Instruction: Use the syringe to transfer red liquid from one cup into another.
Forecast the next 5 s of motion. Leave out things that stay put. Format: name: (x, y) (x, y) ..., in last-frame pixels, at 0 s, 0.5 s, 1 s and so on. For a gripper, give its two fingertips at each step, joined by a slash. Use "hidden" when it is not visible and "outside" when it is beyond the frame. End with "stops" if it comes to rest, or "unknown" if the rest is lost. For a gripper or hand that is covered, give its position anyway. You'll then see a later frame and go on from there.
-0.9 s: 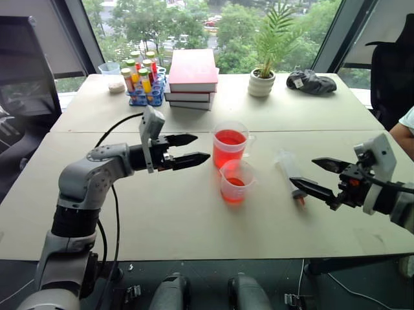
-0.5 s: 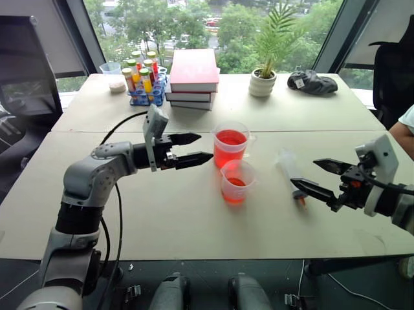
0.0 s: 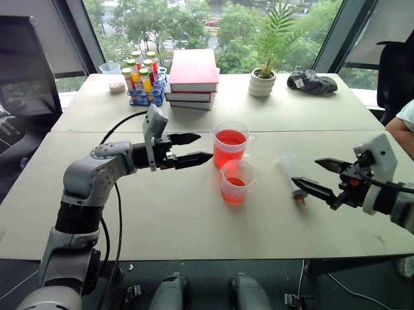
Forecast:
large clear plastic syringe: (291, 174) (291, 174) (291, 174) (292, 174) (290, 102) (256, 89) (238, 109) (233, 120) (233, 120) (233, 118) (231, 113)
left gripper: (201, 136)/(213, 155) (204, 137)/(215, 156) (201, 136)/(214, 155) (199, 135)/(212, 153) (193, 122)/(206, 139) (195, 98)/(209, 115) (218, 83)/(234, 99) (232, 82)/(242, 90) (235, 84)/(240, 87) (235, 80)/(240, 83) (232, 72)/(237, 75)
right gripper: (291, 178)/(314, 161) (294, 159)/(318, 149) (286, 164)/(305, 154) (278, 168)/(292, 160) (275, 97)/(292, 91) (244, 79)/(263, 75) (227, 100)/(248, 98) (221, 112)/(242, 109) stops

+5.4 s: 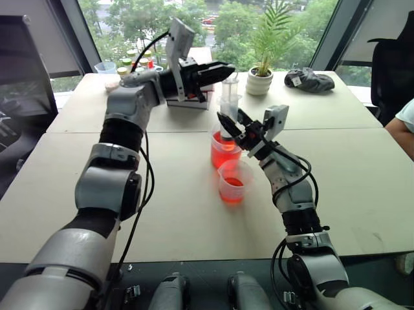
large clear plastic syringe: (229, 109) (234, 94) (241, 76) (235, 117) (235, 131) (234, 133) (233, 136) (232, 140) (233, 142) (260, 125) (293, 105)
left gripper: (230, 65)/(235, 68) (212, 62)/(225, 74) (197, 68)/(214, 86) (203, 76)/(216, 93) (222, 86)/(232, 104) (235, 88)/(240, 95) (237, 93)/(241, 96) (238, 101)/(242, 105) (239, 104)/(243, 108) (222, 107)/(229, 116) (201, 111)/(212, 125)
right gripper: (217, 112)/(238, 108) (221, 95)/(244, 91) (227, 76)/(252, 72) (220, 121)/(245, 113) (221, 133)/(244, 127) (220, 135)/(242, 129) (218, 137)/(241, 130) (218, 139)/(241, 130) (220, 138)/(242, 128) (247, 119)/(268, 112) (280, 97)/(300, 92)

